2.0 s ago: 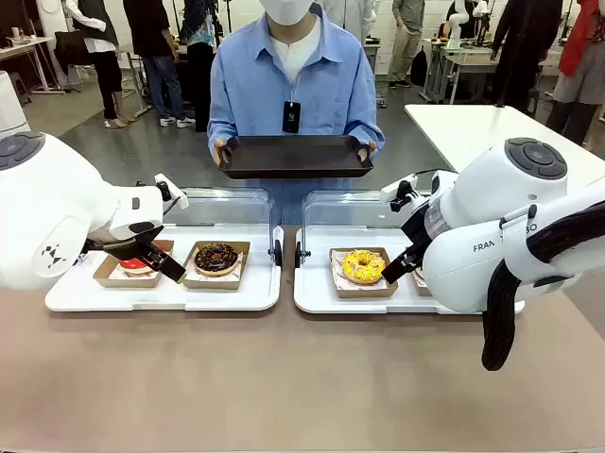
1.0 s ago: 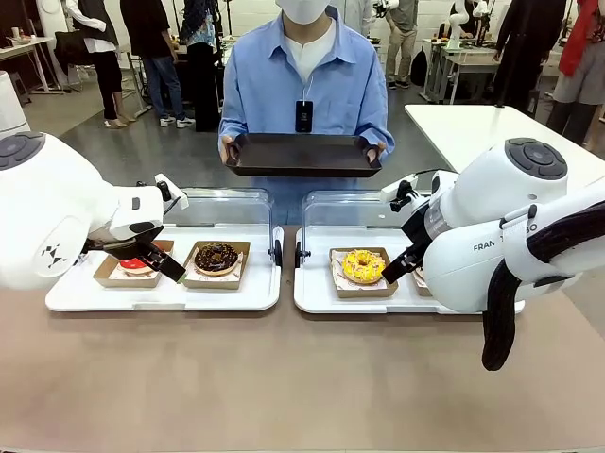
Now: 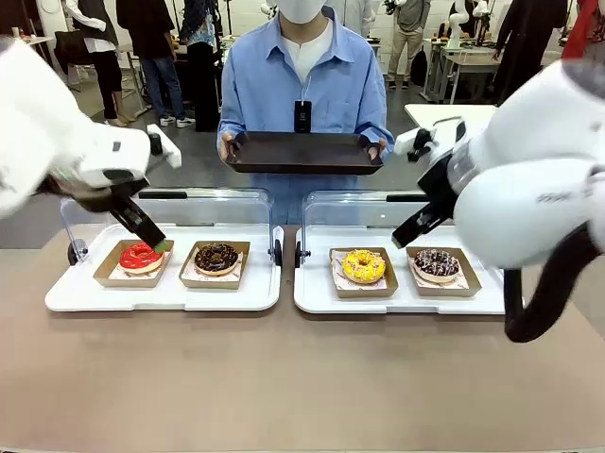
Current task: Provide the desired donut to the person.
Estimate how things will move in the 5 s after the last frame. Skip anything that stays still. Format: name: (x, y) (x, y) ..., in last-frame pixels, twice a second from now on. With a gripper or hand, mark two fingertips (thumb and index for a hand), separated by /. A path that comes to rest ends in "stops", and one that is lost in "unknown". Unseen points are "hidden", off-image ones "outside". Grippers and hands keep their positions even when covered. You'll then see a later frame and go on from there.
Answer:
black serving tray: (303, 153) (303, 153) (303, 152) (303, 151) (302, 150) (303, 149) (304, 147) (305, 146) (305, 143) (304, 140) (302, 137)
hand on the left: (232, 138)/(233, 157) (232, 137)/(233, 156) (231, 136)/(232, 155) (230, 135)/(231, 154) (229, 134)/(231, 153) (229, 132)/(231, 153) (229, 131)/(232, 152) (230, 130)/(232, 152) (214, 134)/(228, 161) (203, 148)/(218, 172) (192, 161)/(209, 184)
hand on the right: (381, 143)/(371, 157) (381, 142)/(371, 156) (381, 141)/(370, 154) (380, 140)/(370, 153) (380, 138)/(370, 152) (378, 137)/(370, 151) (375, 135)/(371, 150) (372, 133)/(372, 149) (372, 131)/(373, 148) (371, 128)/(371, 144) (370, 125)/(370, 141)
robot's left gripper: (161, 249)/(133, 222) (129, 189)/(96, 162) (133, 199)/(101, 171) (114, 189)/(99, 168) (40, 186)/(58, 163) outside/(3, 176) outside stops
robot's right gripper: (431, 223)/(396, 244) (466, 186)/(425, 208) (468, 186)/(426, 208) (494, 184)/(468, 204) (559, 172)/(569, 194) (603, 191)/outside outside outside outside stops

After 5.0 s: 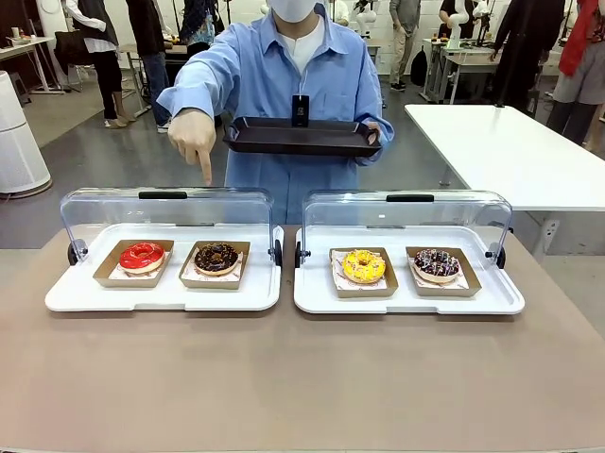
robot's left gripper: outside outside outside outside (44, 278)/(88, 241) (113, 319)/(146, 283) (123, 319)/(155, 283) (124, 319)/(155, 283) (151, 299)/(177, 265) (171, 290)/(191, 260) (176, 294)/(193, 266)

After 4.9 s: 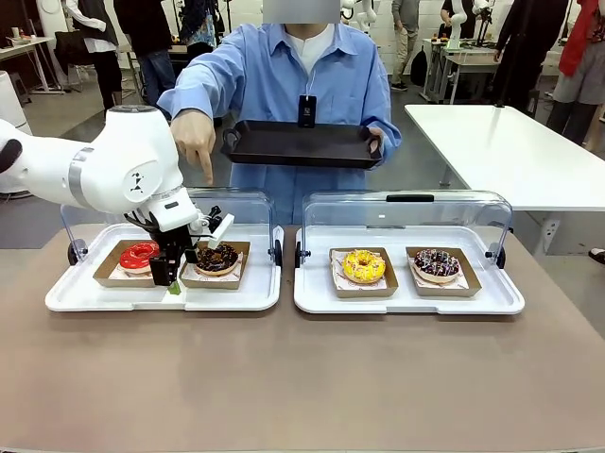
boxed chocolate donut with yellow sprinkles: (216, 263) (216, 263) (216, 263) (216, 263) (216, 262) (204, 248) (199, 200) (207, 178) (209, 168) stops
black serving tray: (302, 144) (304, 144) (305, 145) (306, 148) (305, 153) (302, 153) (302, 153) (298, 156) (294, 164) stops
hand on the left: (193, 163)/(211, 184) (195, 163)/(212, 184) (198, 159)/(213, 176) (211, 148)/(218, 166) (231, 136)/(230, 158) (231, 134)/(230, 156) (230, 134)/(227, 156) (222, 137)/(216, 158) (212, 143)/(205, 165) (208, 145)/(202, 167) (206, 143)/(200, 166)
hand on the right: (372, 130)/(372, 149) (372, 130)/(374, 149) (373, 131)/(375, 150) (375, 133)/(376, 153) (373, 137)/(375, 157) (372, 138)/(374, 157) (373, 137)/(374, 157) (373, 139)/(375, 161) (376, 144)/(378, 169) stops
robot's left gripper: (176, 293)/(194, 264) (178, 296)/(193, 269) (183, 294)/(194, 276) (188, 288)/(190, 284) (190, 282)/(190, 281) (164, 268)/(164, 268) (159, 204)/(160, 203) (173, 189)/(174, 188) (171, 184)/(171, 183) stops

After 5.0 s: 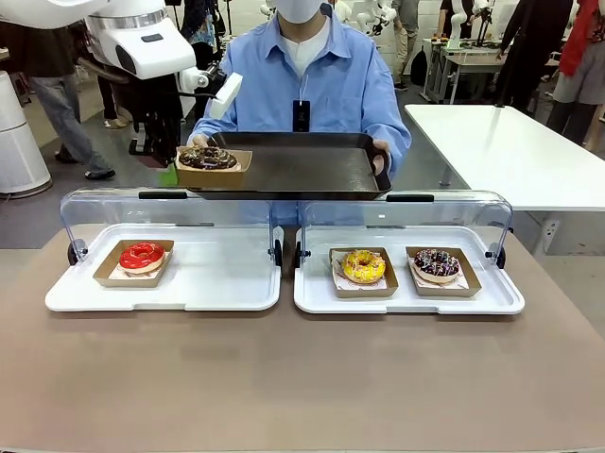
boxed chocolate donut with yellow sprinkles: (210, 165) (227, 149) (237, 144) (237, 151) (235, 157) (231, 157) (227, 157) (225, 156) (235, 147) (250, 144) (255, 148)
black serving tray: (290, 165) (288, 165) (287, 163) (286, 162) (285, 162) (282, 162) (280, 162) (278, 161) (285, 152) (293, 149) (297, 153)
hand on the left: (206, 143)/(200, 166) (201, 143)/(200, 167) (197, 143)/(199, 167) (197, 143)/(199, 166) (195, 142)/(198, 167) (191, 142)/(195, 166) (189, 142)/(192, 167) (189, 140)/(190, 166) (202, 131)/(203, 156) (218, 131)/(219, 152) (225, 135)/(226, 157)
hand on the right: (374, 143)/(377, 170) (374, 143)/(377, 169) (373, 142)/(376, 168) (371, 140)/(375, 166) (369, 140)/(373, 166) (364, 140)/(369, 165) (362, 139)/(366, 165) (359, 138)/(364, 163) (362, 131)/(366, 155) (362, 130)/(366, 151) (363, 135)/(367, 156)
robot's left gripper: (173, 181)/(173, 180) (201, 155)/(201, 154) (211, 155)/(211, 155) (210, 169)/(213, 159) (212, 168)/(218, 153) (208, 168)/(216, 146) (203, 168)/(213, 146) (149, 175)/(169, 150) (115, 209)/(138, 178) stops

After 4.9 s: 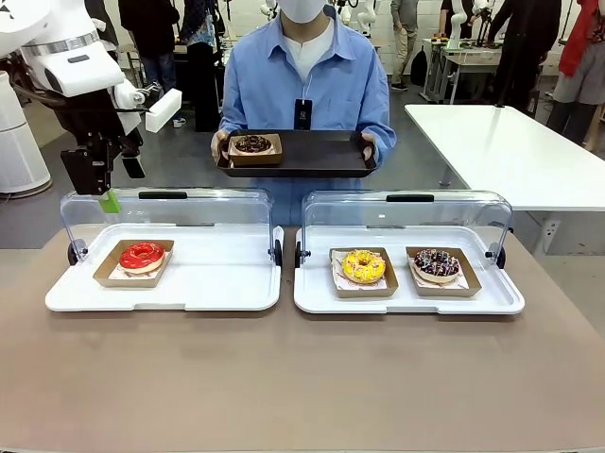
boxed chocolate donut with yellow sprinkles: (254, 148) (256, 149) (257, 149) (255, 147) (255, 147) (255, 147) (247, 145) (248, 144) (247, 144) (242, 145) (240, 147)
black serving tray: (297, 153) (298, 153) (298, 153) (297, 152) (296, 152) (296, 153) (286, 152) (288, 150) (288, 149) (284, 151) (281, 152)
hand on the left: (225, 135)/(226, 157) (227, 137)/(228, 158) (227, 137)/(228, 157) (226, 135)/(227, 155) (226, 135)/(226, 154) (226, 136)/(226, 154) (222, 136)/(218, 153) (223, 134)/(220, 152) (222, 134)/(220, 152) (216, 136)/(215, 154) (213, 137)/(211, 155)
hand on the right: (363, 135)/(367, 156) (364, 135)/(368, 156) (365, 135)/(368, 156) (364, 135)/(368, 156) (364, 135)/(367, 156) (364, 136)/(367, 156) (389, 126)/(386, 159) (427, 149)/(434, 177) (446, 162)/(456, 190) (439, 160)/(448, 190) (436, 157)/(446, 189)
robot's left gripper: (114, 211)/(138, 180) (114, 211)/(138, 180) (64, 211)/(102, 183) outside/(40, 177) (6, 233)/(24, 202) (9, 227)/(32, 200) stops

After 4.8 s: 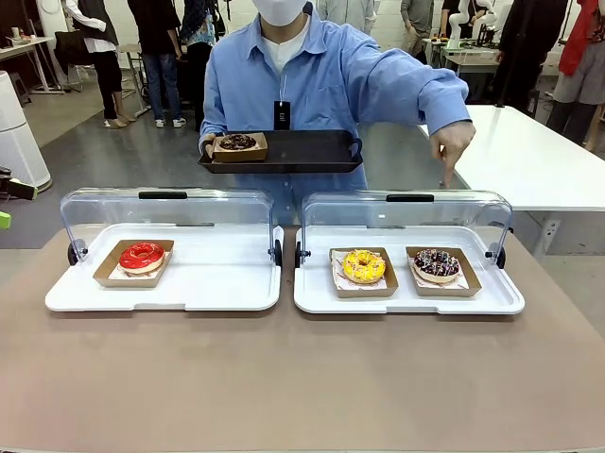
boxed chocolate donut with yellow sprinkles: (239, 146) (241, 147) (242, 148) (249, 148) (253, 148) stops
black serving tray: (281, 151) (282, 152) (284, 154) (290, 154) (294, 154) stops
hand on the left: (213, 137)/(211, 155) (214, 138)/(212, 156) (215, 139)/(213, 158) (223, 137)/(220, 156) (228, 136)/(224, 155) stops
robot's right gripper: outside outside (568, 188)/(602, 214) (529, 210)/(560, 241) (511, 223)/(533, 258) (512, 216)/(533, 252) (507, 220)/(528, 256) (465, 257)/(480, 287) (457, 265)/(471, 294) (459, 274)/(474, 301) (463, 276)/(476, 302)

